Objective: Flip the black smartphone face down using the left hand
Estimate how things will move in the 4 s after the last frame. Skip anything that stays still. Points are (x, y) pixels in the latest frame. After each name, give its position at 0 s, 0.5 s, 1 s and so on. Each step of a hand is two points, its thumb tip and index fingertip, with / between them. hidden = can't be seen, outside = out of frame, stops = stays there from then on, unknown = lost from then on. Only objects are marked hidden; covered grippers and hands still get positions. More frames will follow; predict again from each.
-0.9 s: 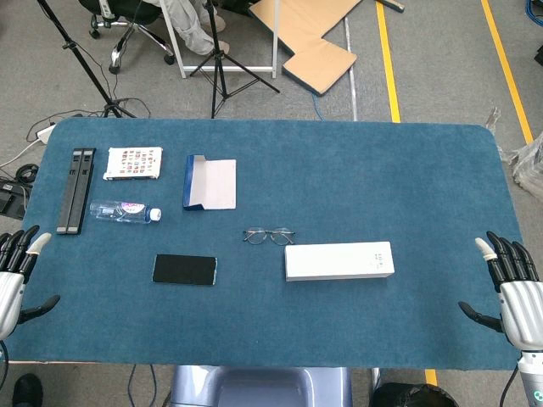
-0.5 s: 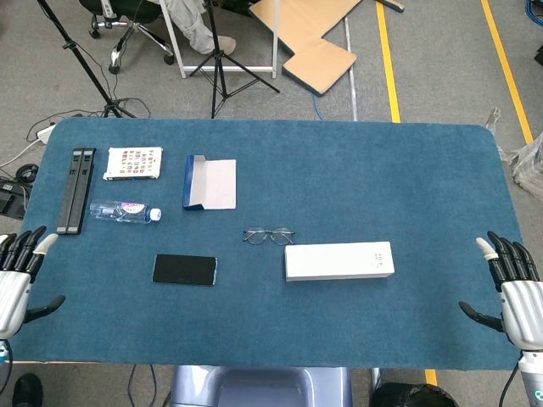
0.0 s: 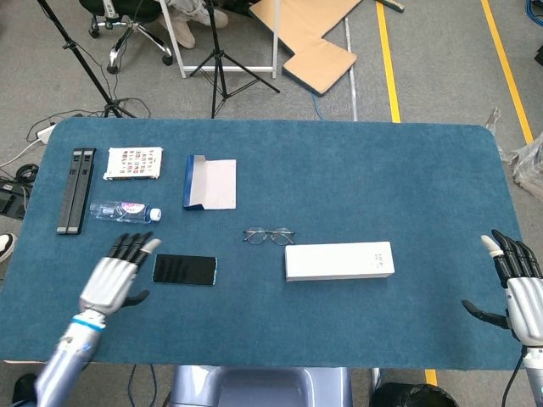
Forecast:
smartphone with black screen and light blue back: (185, 270) (185, 270) (185, 270) (185, 270) (182, 271) (171, 290) (171, 284) (173, 266) (173, 266)
left robot hand: (148, 292)/(159, 241) (188, 291)/(203, 244) (190, 289)/(202, 243) (188, 287)/(199, 242) (182, 287)/(193, 256) (171, 306)/(183, 274) (165, 300)/(186, 273) (172, 264)/(188, 240) (151, 255)/(156, 201)

